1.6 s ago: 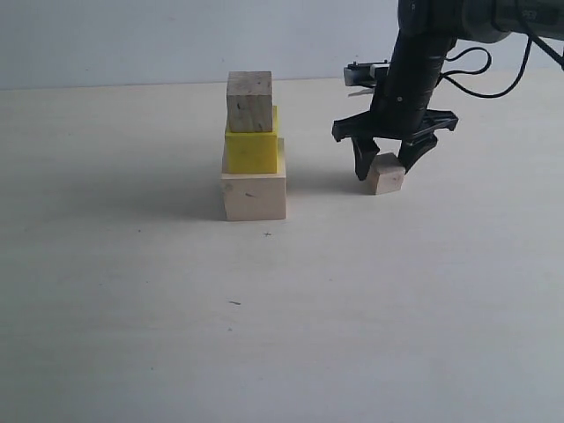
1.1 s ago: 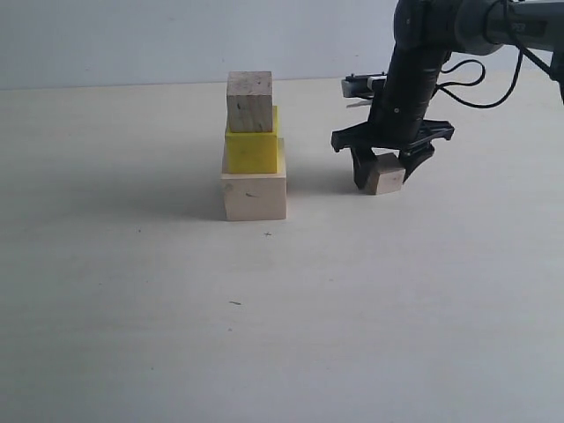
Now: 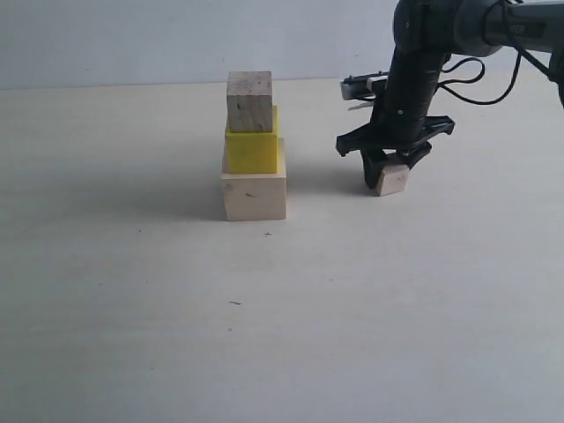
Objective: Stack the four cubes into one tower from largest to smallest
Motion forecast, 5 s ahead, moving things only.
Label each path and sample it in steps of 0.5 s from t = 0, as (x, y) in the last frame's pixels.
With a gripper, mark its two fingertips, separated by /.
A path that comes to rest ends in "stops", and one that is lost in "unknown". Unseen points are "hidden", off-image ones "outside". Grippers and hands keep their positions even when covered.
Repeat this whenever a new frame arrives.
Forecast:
small wooden cube: (390, 177) (388, 122) (385, 66) (382, 11) (281, 16) (249, 43) (247, 39) (247, 43) (247, 53) (247, 52) (242, 56)
robot's left gripper: outside outside outside outside outside/(0, 166) (4, 169)/(5, 169) (5, 164)/(6, 164) (18, 168)/(19, 168) (23, 161)/(24, 161) stops
robot's right gripper: (369, 185)/(396, 179) (403, 121)/(430, 116) (385, 59)/(401, 43) (359, 13)/outside (255, 25)/(262, 1) (230, 55)/(236, 31) (226, 49)/(232, 25) (226, 56)/(231, 31) (226, 67)/(232, 44) (226, 64)/(232, 42) (225, 62)/(232, 40)

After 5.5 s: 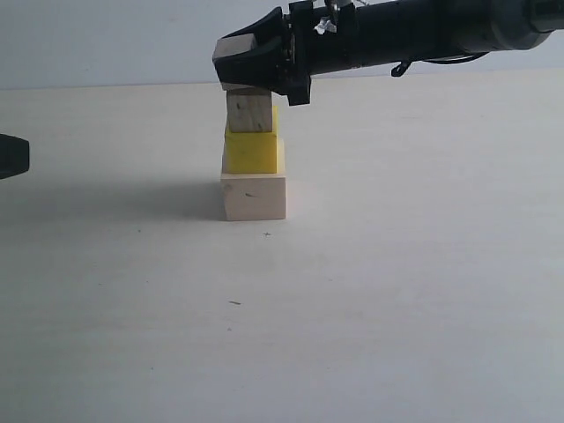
small wooden cube: (237, 63) (242, 60) (242, 60) (245, 63) (247, 66) stops
robot's left gripper: (22, 160)/(23, 160) (22, 160)/(23, 160) (22, 160)/(23, 160) (22, 160)/(23, 160) (22, 160)/(23, 160) (22, 160)/(23, 160) (22, 160)/(23, 160) (22, 160)/(23, 160) (22, 160)/(23, 160) (30, 155)/(30, 155) (55, 127)/(56, 127)
robot's right gripper: (216, 74)/(222, 51) (220, 72)/(225, 49) (220, 72)/(225, 49) (219, 76)/(227, 46) (219, 78)/(227, 49) (218, 61)/(225, 29) (224, 71)/(230, 39) (222, 55)/(230, 23) (241, 41)/(252, 17) outside (331, 41)/(331, 41)

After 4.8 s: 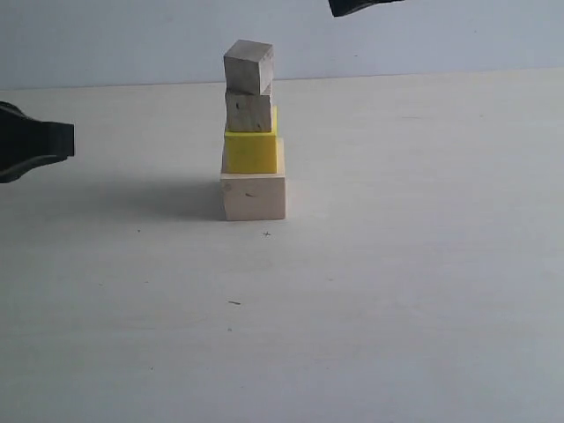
robot's left gripper: (61, 151)/(62, 151) (139, 81)/(139, 80) (193, 64)/(194, 64) (219, 55)/(219, 55) (220, 52)/(220, 52) (228, 60)/(228, 60) (228, 60)/(228, 60) (228, 63)/(229, 63) (228, 64)/(228, 64) (228, 64)/(228, 64) (159, 44)/(159, 44)
robot's right gripper: (329, 14)/(329, 14) (320, 54)/(321, 54) (300, 57)/(300, 57) (283, 61)/(284, 61) (281, 56)/(281, 56) (279, 56)/(279, 56) (276, 53)/(276, 53) (268, 67)/(269, 67) (267, 64)/(267, 64) (267, 63)/(267, 63) (296, 51)/(296, 51)

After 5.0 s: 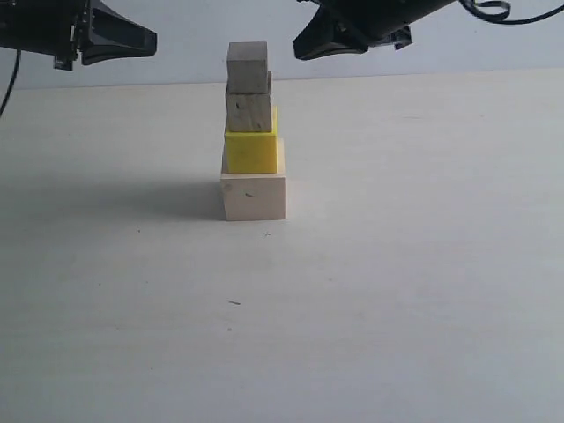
robot's left gripper: (159, 44)/(159, 44) outside outside outside outside outside outside stops
robot's right gripper: (296, 51)/(296, 51) outside outside outside stops

